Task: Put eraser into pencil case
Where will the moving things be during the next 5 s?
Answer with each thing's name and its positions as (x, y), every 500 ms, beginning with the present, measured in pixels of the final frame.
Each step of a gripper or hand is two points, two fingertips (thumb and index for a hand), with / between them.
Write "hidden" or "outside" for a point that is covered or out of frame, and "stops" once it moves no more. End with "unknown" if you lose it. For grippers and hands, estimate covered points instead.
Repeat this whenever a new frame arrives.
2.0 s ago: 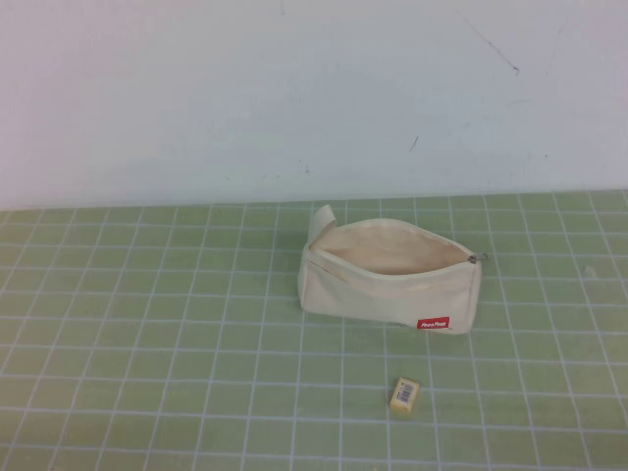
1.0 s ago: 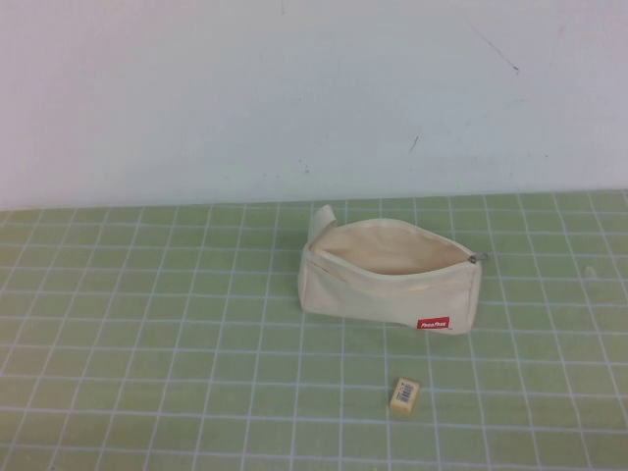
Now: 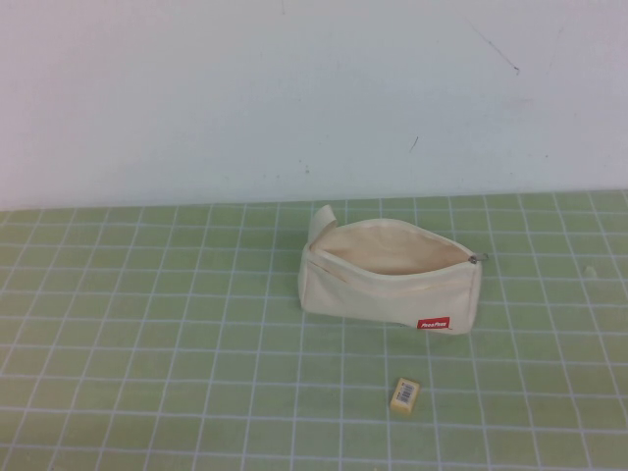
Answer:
robot's right gripper: outside outside outside outside (385, 429)/(395, 384) (395, 410)/(412, 372) (394, 412)/(406, 385) (369, 357)/(382, 333) (380, 229)/(398, 206) (393, 176)/(413, 159) (440, 81)/(440, 80)

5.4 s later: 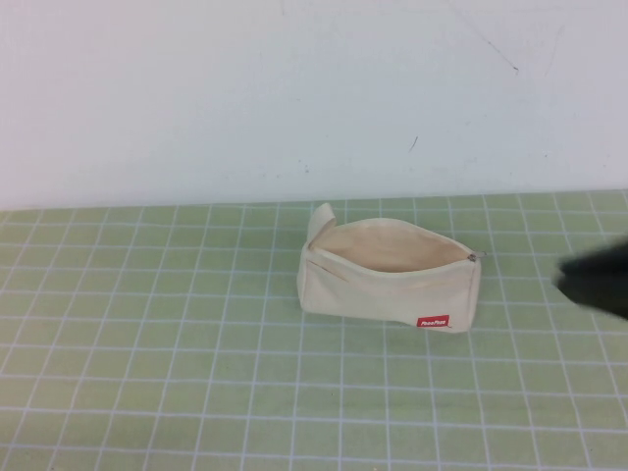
robot's right gripper: (565, 275)/(565, 275) outside outside outside outside outside stops

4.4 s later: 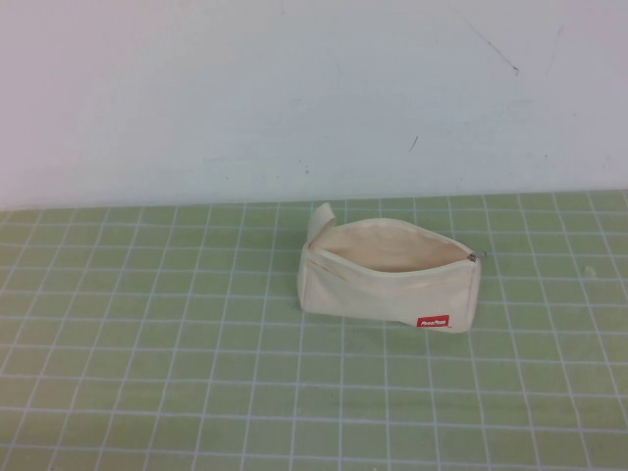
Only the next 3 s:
human hand: outside outside outside outside (363, 288)/(379, 292) (366, 278)/(360, 277) (369, 270)/(346, 266)

